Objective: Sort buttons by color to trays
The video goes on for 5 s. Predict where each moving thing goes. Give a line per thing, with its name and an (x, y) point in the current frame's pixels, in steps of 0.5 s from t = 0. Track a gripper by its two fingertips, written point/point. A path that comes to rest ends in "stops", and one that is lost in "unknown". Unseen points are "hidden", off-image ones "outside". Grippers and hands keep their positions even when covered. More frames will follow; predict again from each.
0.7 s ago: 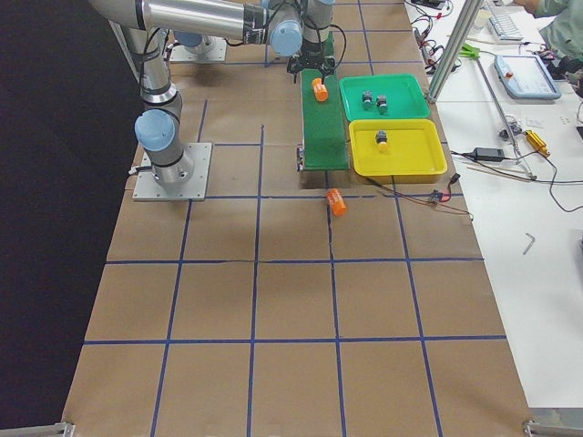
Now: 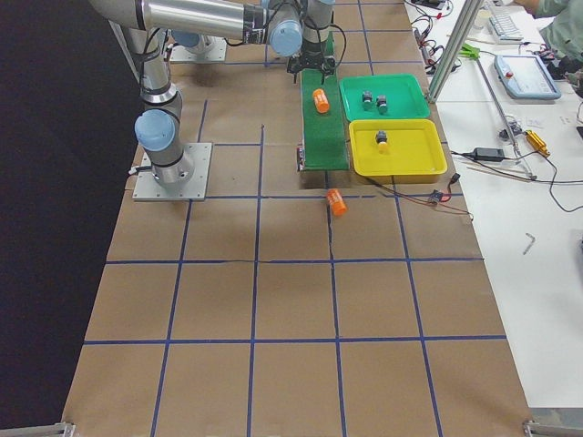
orange cylinder: (321, 101) (322, 110) (322, 118) (323, 128) (324, 138) (324, 148) (326, 170) (326, 188) (318, 195) (312, 196) (308, 196)
yellow push button with dark body: hidden hidden hidden (317, 71) (317, 78) (317, 85) (318, 92) (319, 100) (321, 109) (330, 113) (356, 119)
robot's left gripper: (322, 37)/(306, 38) (324, 11)/(305, 14) outside/(306, 3) outside stops
robot's right gripper: (295, 82)/(321, 83) (295, 82)/(320, 83) (295, 82)/(320, 83) (300, 82)/(324, 83) (304, 83)/(328, 83) (305, 82)/(327, 81) (306, 90)/(327, 88) (306, 105)/(327, 103) (313, 116)/(327, 115) (323, 118)/(333, 117) (349, 121)/(360, 119)

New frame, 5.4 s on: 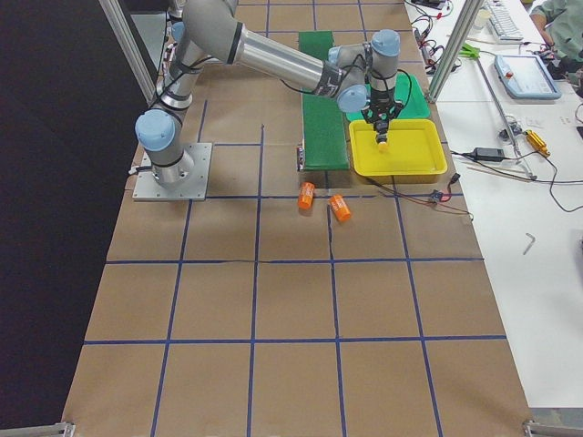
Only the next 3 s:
yellow push button with dark body: (381, 125) (378, 131) (375, 138) (373, 142) stops
robot's right gripper: (375, 129)/(385, 127) (371, 139)/(383, 138) (368, 129)/(392, 127) (364, 100)/(388, 107) (348, 75)/(363, 90) (318, 57)/(321, 75) (312, 59)/(311, 78)

